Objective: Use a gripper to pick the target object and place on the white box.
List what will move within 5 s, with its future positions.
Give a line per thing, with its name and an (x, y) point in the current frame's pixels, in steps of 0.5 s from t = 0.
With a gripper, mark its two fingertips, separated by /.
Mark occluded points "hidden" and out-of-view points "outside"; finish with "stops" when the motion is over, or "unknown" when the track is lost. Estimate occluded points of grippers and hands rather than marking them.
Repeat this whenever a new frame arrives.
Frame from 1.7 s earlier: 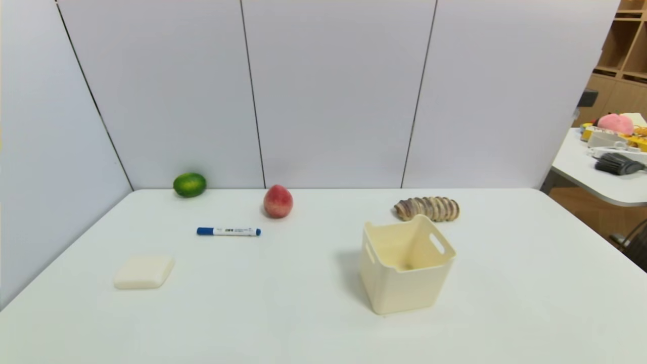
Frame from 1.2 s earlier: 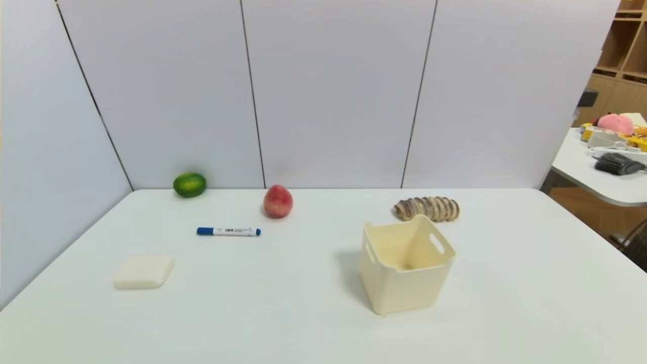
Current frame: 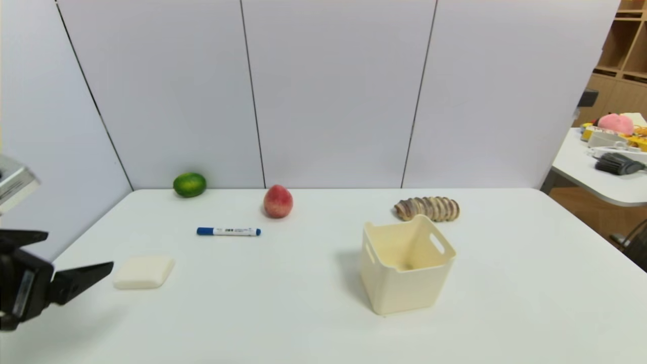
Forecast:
red peach: (278, 201) (278, 201) (278, 201) (278, 201) (278, 201) (278, 201) (280, 202) (282, 198) (281, 180) (341, 188) (402, 211)
robot's left gripper: (50, 233)/(114, 260) (171, 177)/(210, 199) (235, 174)/(267, 192) (253, 184)/(285, 195) (256, 183)/(288, 191) (264, 192)/(295, 200) (270, 196)/(295, 203) (274, 196)/(296, 202) (271, 175)/(295, 184) (319, 166)/(349, 183) (395, 198)/(431, 228)

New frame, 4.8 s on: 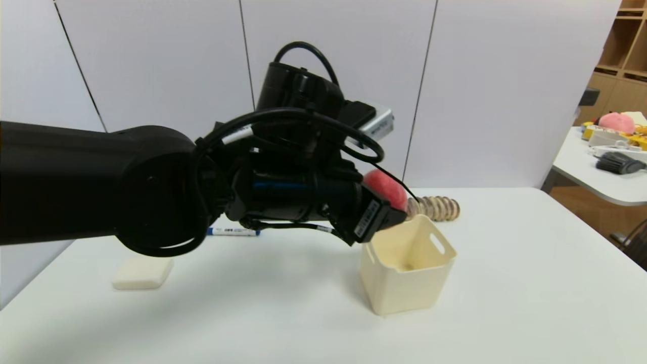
red peach: (382, 196) (429, 232) (436, 238) (416, 227) (413, 236) (406, 258) stops
robot's left gripper: (367, 185)/(401, 210) (414, 216)/(451, 248) (420, 221)/(455, 251) (404, 213)/(435, 240) (400, 217)/(433, 246) (392, 213)/(431, 248) (340, 168)/(384, 204) (202, 192)/(244, 219) (82, 234)/(140, 263) outside/(76, 341) outside

